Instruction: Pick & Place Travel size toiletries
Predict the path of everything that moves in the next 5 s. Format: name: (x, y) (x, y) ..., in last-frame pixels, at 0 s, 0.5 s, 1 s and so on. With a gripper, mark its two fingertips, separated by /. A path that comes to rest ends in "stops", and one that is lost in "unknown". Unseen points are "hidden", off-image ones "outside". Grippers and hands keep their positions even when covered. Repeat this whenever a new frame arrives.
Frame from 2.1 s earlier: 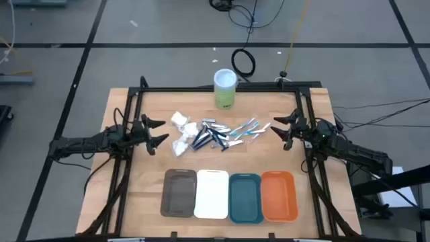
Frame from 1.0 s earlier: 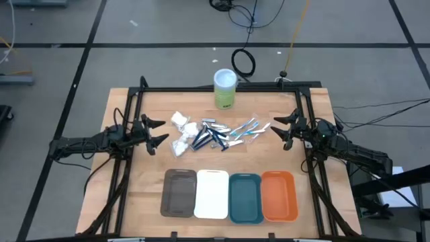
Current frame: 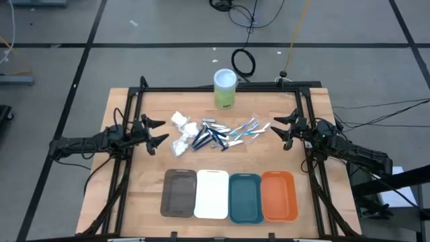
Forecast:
pink wrapped toothbrush: (260, 133) (260, 133) (260, 133) (260, 133) (260, 133) (260, 133) (260, 133) (258, 138) (255, 146) (254, 151) (253, 144)
green wrapped toothbrush: (252, 132) (252, 132) (252, 132) (252, 132) (252, 132) (252, 132) (252, 132) (251, 135) (248, 138) stops
robot's right gripper: (269, 129)/(271, 122) (269, 129)/(271, 122) (269, 129)/(271, 122) (269, 129)/(271, 122) (271, 126)/(273, 119) (279, 120)/(279, 113) (263, 130)/(266, 123) (263, 133)/(265, 126) (264, 145)/(266, 139) (266, 150)/(266, 144) (266, 143)/(267, 142)

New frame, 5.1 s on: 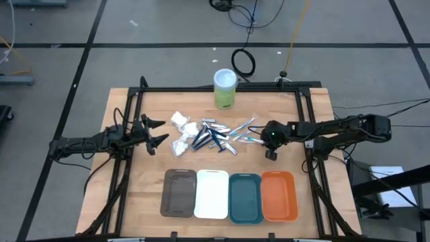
pink wrapped toothbrush: (253, 143) (256, 138) (260, 137) (262, 140) (262, 140) (261, 140) (260, 141) (254, 139) (255, 140) (255, 142) (248, 140)
green wrapped toothbrush: (252, 139) (257, 136) (259, 134) stops
light blue wrapped toothbrush: (245, 134) (251, 130) (259, 126) (265, 124) stops
robot's right gripper: (266, 143)/(266, 142) (261, 137)/(261, 136) (269, 140)/(269, 140) (265, 139)/(269, 131) (258, 144)/(259, 136) (258, 147)/(259, 141) (258, 144)/(258, 144) (251, 138)/(251, 138) (253, 144)/(253, 144) (251, 140)/(251, 140) (247, 138)/(247, 138)

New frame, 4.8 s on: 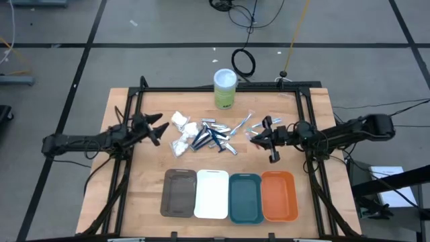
pink wrapped toothbrush: (253, 141) (241, 138) (230, 136) (229, 136) (228, 136) (210, 157) (181, 192) (183, 190) (189, 191) stops
robot's left gripper: (165, 115)/(170, 123) (182, 122)/(185, 133) (224, 128)/(226, 143) (239, 131)/(239, 146) (237, 138)/(237, 139) (207, 153)/(207, 153) (186, 195)/(186, 196) (185, 189)/(186, 196) (184, 191)/(184, 201) (193, 181)/(193, 191) (194, 185)/(193, 196)
robot's right gripper: (249, 139)/(249, 139) (237, 137)/(237, 137) (227, 134)/(227, 134) (228, 134)/(228, 134) (227, 135)/(227, 134) (237, 139)/(235, 130) (242, 129)/(243, 119) (241, 131)/(241, 121) stops

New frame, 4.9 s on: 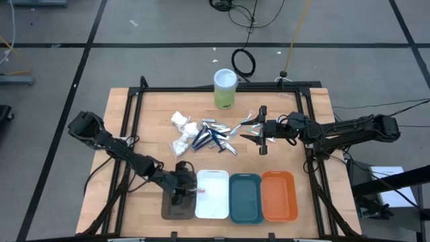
pink wrapped toothbrush: (189, 191) (189, 190) (185, 192) (182, 194) (180, 199) (182, 198) stops
green wrapped toothbrush: (261, 134) (261, 134) (261, 134) (261, 134) (261, 134) (261, 134) (261, 134) (261, 134) (261, 134) (259, 133) (252, 130)
robot's left gripper: (194, 184)/(193, 195) (193, 189)/(193, 194) (191, 194)/(191, 195) (187, 190)/(187, 190) (183, 197)/(183, 197) (179, 194)/(183, 196) (176, 173)/(179, 179) (160, 125)/(168, 136) (161, 121)/(170, 132) (183, 135)/(185, 147) (194, 130)/(197, 143)
robot's right gripper: (240, 134)/(240, 124) (240, 134)/(240, 124) (240, 134)/(240, 124) (241, 131)/(241, 121) (243, 125)/(244, 115) (243, 125)/(244, 115) (243, 129)/(245, 120) (265, 129)/(268, 123) (262, 139)/(264, 133) (263, 137)/(263, 137) (251, 124)/(251, 124)

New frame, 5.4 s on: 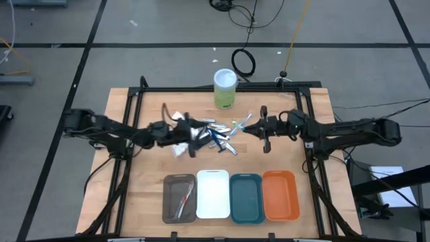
green wrapped toothbrush: (245, 129) (242, 137) (242, 138) (237, 137) (210, 154) (179, 194) (177, 195) (181, 196) stops
robot's left gripper: (212, 125)/(214, 138) (239, 129)/(240, 143) (243, 131)/(244, 141) (242, 134)/(242, 135) (215, 152)/(215, 153) (181, 195)/(181, 195) (180, 193)/(181, 196) (180, 191)/(181, 198) (187, 163)/(187, 174) (184, 131)/(187, 142) (184, 128)/(188, 138)
robot's right gripper: (242, 130)/(242, 130) (241, 139)/(241, 139) (241, 139)/(241, 139) (240, 138)/(240, 136) (245, 137)/(245, 127) (250, 134)/(251, 124) (251, 134)/(251, 124) (250, 134)/(251, 125) (258, 122)/(262, 115) (269, 124)/(274, 119) (267, 138)/(270, 133)

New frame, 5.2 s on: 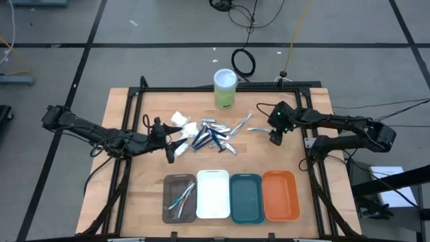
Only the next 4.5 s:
light blue wrapped toothbrush: (263, 130) (264, 131) (263, 130) (252, 124) (243, 128) (239, 138) (238, 141) (233, 140) (222, 139) (192, 183)
robot's left gripper: (184, 128)/(188, 138) (184, 129)/(188, 138) (184, 129)/(188, 139) (185, 130)/(189, 140) (204, 132)/(208, 142) (230, 134)/(232, 146) (239, 134)/(241, 145) (240, 137)/(240, 138) (228, 138)/(228, 139) (189, 197)/(189, 197)
robot's right gripper: (269, 133)/(271, 127) (270, 137)/(272, 131) (270, 134)/(271, 133) (256, 123)/(256, 123) (240, 132)/(239, 132) (233, 142)/(233, 141) (233, 142)/(233, 142) (234, 142)/(233, 142) (238, 144)/(238, 134) (250, 128)/(253, 118)

